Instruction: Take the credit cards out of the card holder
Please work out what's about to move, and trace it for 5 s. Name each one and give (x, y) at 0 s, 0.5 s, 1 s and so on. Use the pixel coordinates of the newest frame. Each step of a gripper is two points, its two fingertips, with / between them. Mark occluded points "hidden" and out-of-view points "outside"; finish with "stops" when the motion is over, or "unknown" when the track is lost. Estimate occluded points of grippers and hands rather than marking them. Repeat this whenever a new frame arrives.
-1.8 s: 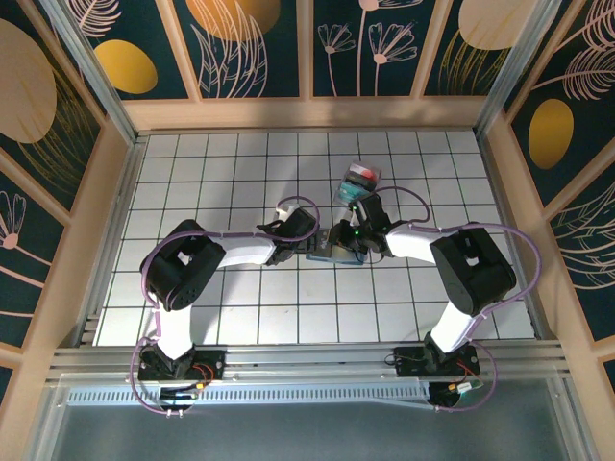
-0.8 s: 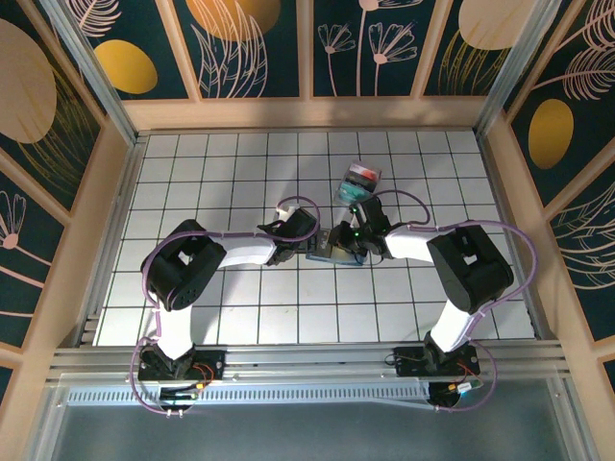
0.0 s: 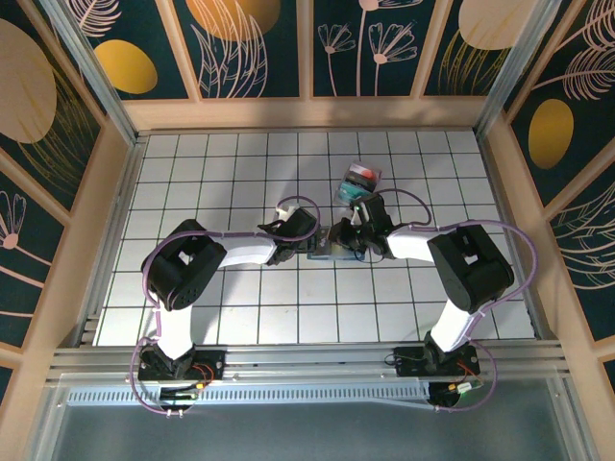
gold credit card: (341, 237) (340, 233) (343, 235) (347, 236) (348, 235) (349, 234) (349, 234) (349, 234) (350, 234) stops
robot's left gripper: (277, 235)/(308, 234) (276, 236)/(308, 234) (277, 235)/(308, 234) (276, 236)/(308, 234) (276, 235)/(308, 233) (281, 231)/(313, 231) (286, 232)/(318, 232) (291, 227)/(323, 228) (290, 235)/(321, 237) stops
robot's right gripper: (326, 235)/(328, 236) (323, 231)/(325, 232) (327, 234)/(328, 235) (331, 235)/(331, 236) (334, 235)/(334, 235) (333, 234)/(334, 234) (333, 234)/(334, 234) (334, 234)/(335, 235) (334, 234)/(335, 235) (338, 234)/(338, 234) (341, 232)/(342, 233)

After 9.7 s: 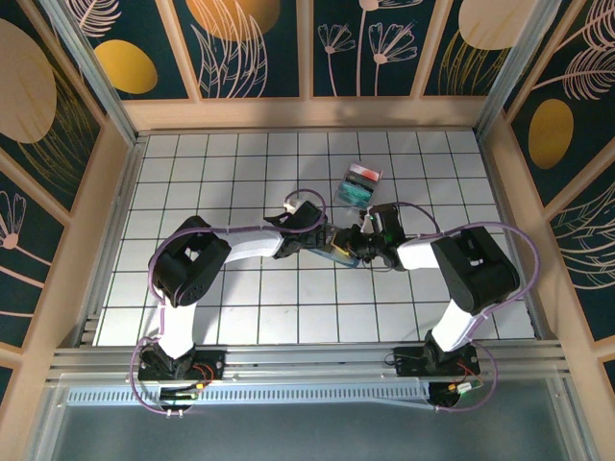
gold credit card: (345, 242) (345, 240) (350, 241) (354, 239) (355, 234) stops
robot's left gripper: (286, 233)/(317, 232) (286, 233)/(317, 232) (285, 234)/(316, 232) (278, 242)/(309, 238) (279, 232)/(312, 230) (298, 213)/(328, 222) (296, 214)/(326, 223) (295, 216)/(325, 224) stops
robot's right gripper: (330, 241)/(334, 244) (331, 240)/(331, 240) (337, 240)/(337, 240) (341, 240)/(341, 240) (339, 234)/(339, 234) (340, 234)/(340, 234) (340, 233)/(341, 233) (342, 234)/(344, 235) (345, 234)/(345, 234) (344, 231)/(347, 232) (341, 230)/(341, 230)

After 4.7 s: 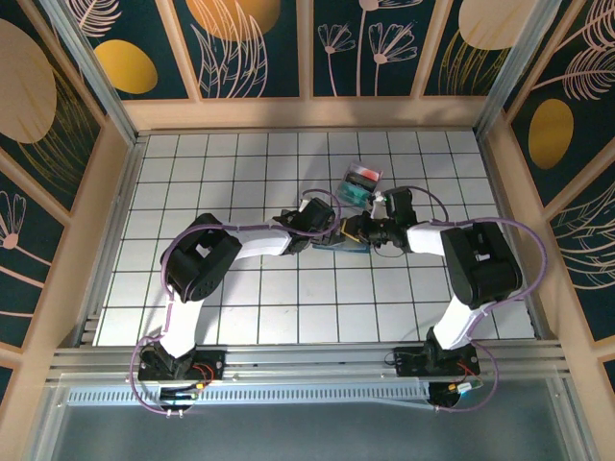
blue card holder: (342, 234) (336, 239) (332, 242) stops
robot's left gripper: (294, 217)/(324, 224) (290, 222)/(321, 227) (282, 227)/(313, 232) (278, 218)/(311, 221) (258, 207)/(292, 203) (252, 209)/(286, 203) (247, 206)/(281, 198) (245, 205)/(279, 197) (241, 204)/(275, 195) (225, 208)/(256, 193) (206, 222)/(233, 202)
robot's right gripper: (340, 228)/(343, 230) (344, 229)/(344, 229) (334, 237)/(334, 237) (346, 194)/(346, 194) (365, 171)/(365, 171) (361, 170)/(362, 170) (361, 175)/(361, 175) (359, 181)/(361, 179) (360, 168)/(366, 163) (340, 200)/(348, 199) (312, 237)/(325, 235)

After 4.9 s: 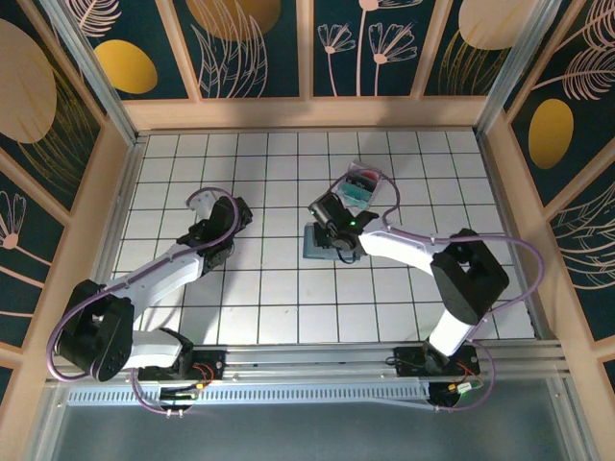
robot's left gripper: (207, 220)/(235, 201) (208, 227)/(234, 206) (209, 227)/(235, 206) (212, 226)/(238, 206) (233, 221)/(263, 206) (258, 223)/(291, 217) (271, 235)/(304, 235) (273, 238)/(305, 240) (274, 238)/(306, 240) (278, 232)/(310, 232) (278, 233)/(310, 233)
robot's right gripper: (315, 234)/(329, 233) (305, 238)/(319, 236) (305, 243)/(319, 242) (312, 243)/(314, 242) (326, 244)/(332, 243) (342, 241)/(353, 240) (362, 229)/(372, 230) (334, 226)/(338, 227) (330, 236)/(333, 236) stops

